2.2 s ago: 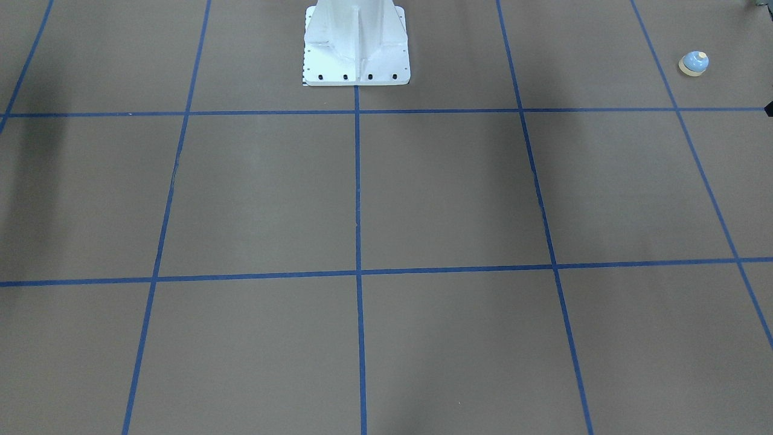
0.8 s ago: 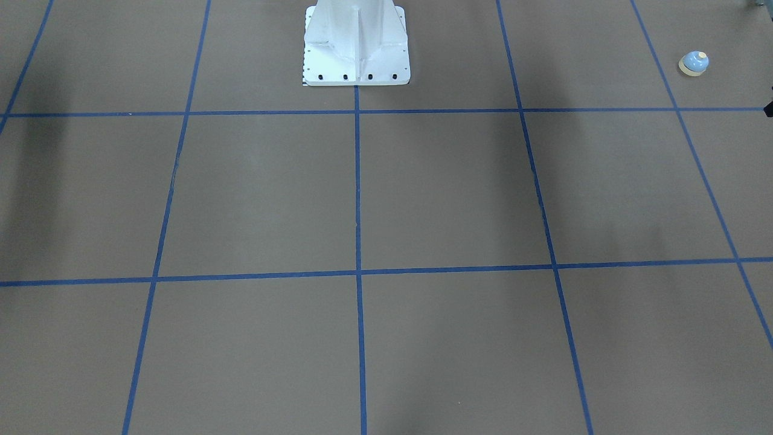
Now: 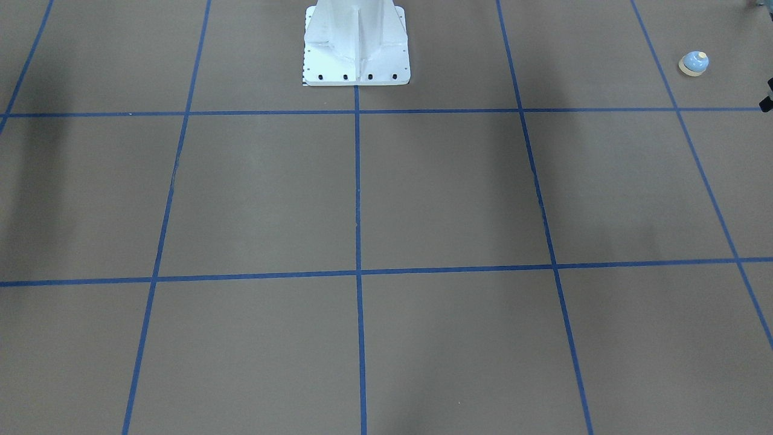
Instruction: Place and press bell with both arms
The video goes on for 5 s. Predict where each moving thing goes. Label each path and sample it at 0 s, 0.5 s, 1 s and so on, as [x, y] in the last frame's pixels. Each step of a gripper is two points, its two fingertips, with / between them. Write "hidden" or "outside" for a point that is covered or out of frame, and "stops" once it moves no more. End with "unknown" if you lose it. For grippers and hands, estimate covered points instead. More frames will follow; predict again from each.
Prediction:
robot's left gripper: outside/[763, 109] outside/[738, 109] [761, 109]/[719, 105] [746, 108]/[707, 104] [742, 84]/[705, 81] [741, 68]/[706, 61] [734, 65]/[700, 57] [728, 66]/[694, 58] [720, 74]/[687, 67] [712, 74]/[679, 67] [713, 67]/[681, 62]

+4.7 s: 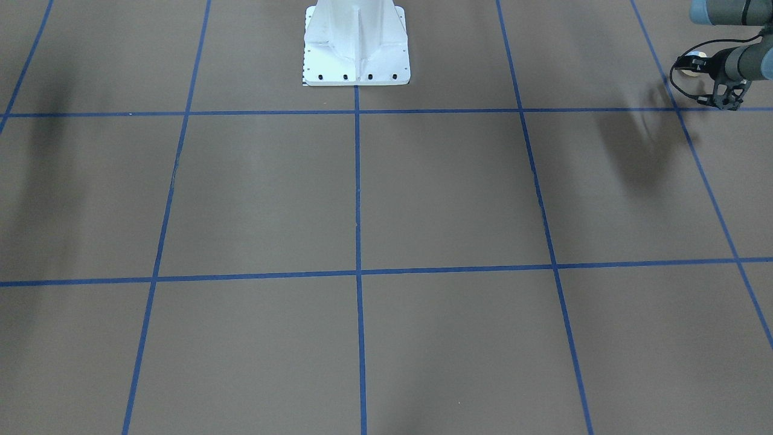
small blue bell: [693, 63] [693, 63] [693, 63] [693, 63] [693, 63] [693, 63] [693, 63] [691, 62] [675, 57] [655, 62] [617, 101]
robot's left gripper: [711, 72]/[678, 66] [714, 66]/[682, 60] [714, 65]/[682, 59] [711, 64]/[679, 58] [711, 63]/[680, 57] [712, 64]/[681, 58] [706, 63]/[683, 59] [702, 65]/[680, 61] [688, 61]/[667, 55] [668, 59]/[645, 53] [632, 103]/[607, 95]

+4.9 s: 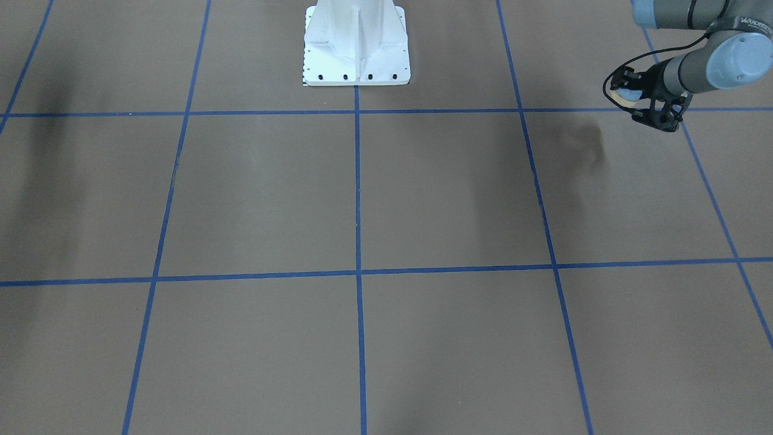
small blue bell: [628, 93] [547, 148] [472, 198] hidden hidden hidden hidden hidden hidden hidden [356, 210]
robot's left gripper: [637, 96]/[613, 87] [586, 151]/[557, 141] [483, 197]/[451, 194] [395, 216]/[366, 219] [370, 204]/[341, 209] [368, 201]/[339, 205] [370, 202]/[342, 206] [374, 202]/[341, 207] [387, 212]/[345, 219] [442, 210]/[398, 214] [573, 191]/[533, 184]
robot's right gripper: outside outside outside outside outside outside outside outside outside [117, 185]/[70, 196] [273, 179]/[240, 182]

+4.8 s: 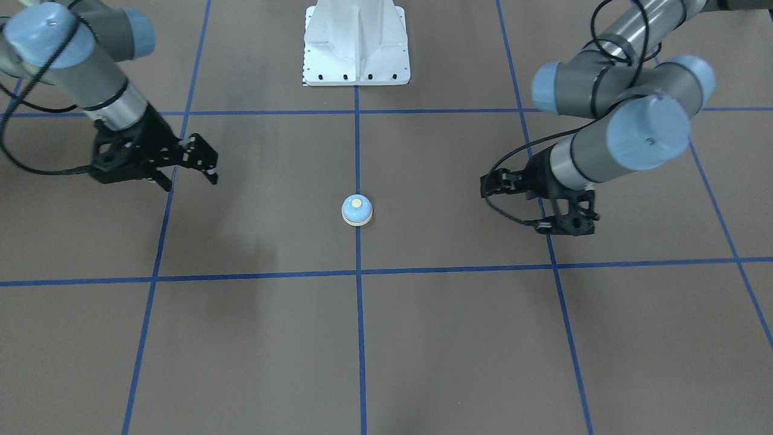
robot's left gripper: [522, 197]/[481, 194] [620, 184]/[581, 175] [640, 178]/[600, 169] [640, 177]/[601, 169] [639, 177]/[600, 168] [639, 177]/[599, 168] [639, 177]/[599, 169] [667, 176]/[627, 168] [732, 160]/[688, 149] outside/[747, 130] outside
robot's right gripper: [213, 184]/[171, 190] [317, 174]/[301, 174] [356, 192]/[356, 192] [356, 205]/[356, 205] [355, 212]/[355, 212] [361, 211]/[361, 211] [342, 208]/[342, 208] [238, 204]/[238, 204] [119, 195]/[100, 197] outside outside

